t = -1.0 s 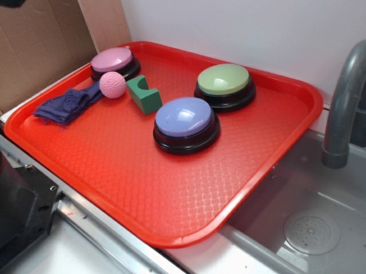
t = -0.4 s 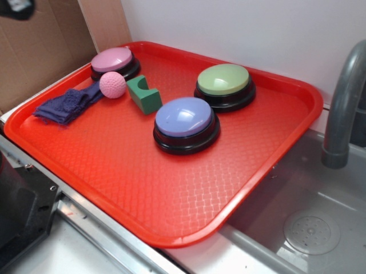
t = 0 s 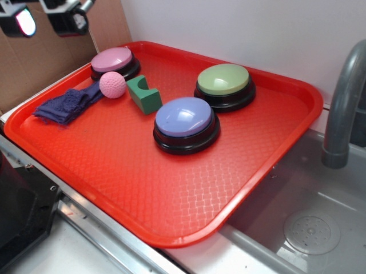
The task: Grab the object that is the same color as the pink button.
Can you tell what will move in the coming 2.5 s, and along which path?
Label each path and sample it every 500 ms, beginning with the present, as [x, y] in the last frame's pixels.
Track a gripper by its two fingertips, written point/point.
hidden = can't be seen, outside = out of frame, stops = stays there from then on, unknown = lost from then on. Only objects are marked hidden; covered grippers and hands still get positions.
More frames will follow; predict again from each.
pink dimpled ball: [113, 85] [113, 85] [113, 85] [113, 85] [114, 86] [95, 56]
robot's right gripper: [36, 34]/[77, 31] [54, 64]/[95, 49] [79, 80]/[114, 62] [100, 91]/[126, 75] [106, 88]/[126, 78] [88, 42]/[111, 39]

